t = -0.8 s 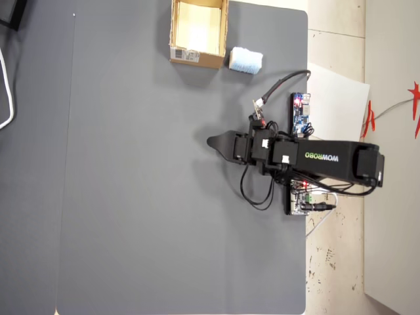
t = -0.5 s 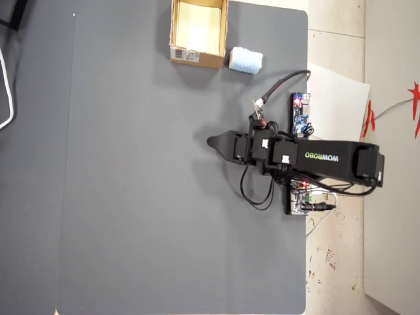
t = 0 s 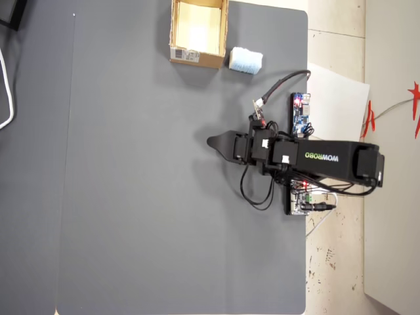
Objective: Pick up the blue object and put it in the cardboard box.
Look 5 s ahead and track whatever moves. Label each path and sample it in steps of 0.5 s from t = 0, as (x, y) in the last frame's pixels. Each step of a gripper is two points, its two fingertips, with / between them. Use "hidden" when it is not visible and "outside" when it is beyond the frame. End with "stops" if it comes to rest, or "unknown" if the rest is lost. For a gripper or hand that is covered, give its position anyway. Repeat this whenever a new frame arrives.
black robot gripper: (207, 141)/(211, 143) (207, 141)/(211, 143) (207, 141)/(211, 143) (207, 141)/(211, 143) (207, 141)/(211, 143) (208, 133)/(212, 140) (215, 106)/(218, 124) (227, 73)/(225, 100) (232, 52)/(230, 85) (239, 43)/(237, 77) (245, 47)/(241, 74)

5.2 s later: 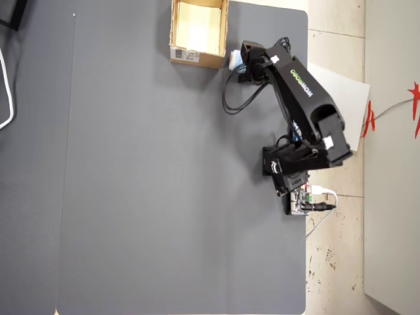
blue and white sponge: (245, 62) (243, 48) (246, 39) (239, 25) (216, 24) (202, 27) (198, 29) stops
black robot gripper: (245, 50)/(241, 71) (240, 37)/(238, 58) (240, 26)/(240, 49) (233, 10)/(234, 36) (210, 9)/(212, 36) (200, 11)/(205, 44) (196, 37)/(202, 67) (191, 77)/(197, 95) (189, 113)/(195, 121) (202, 132)/(206, 136) (207, 140)/(210, 142)

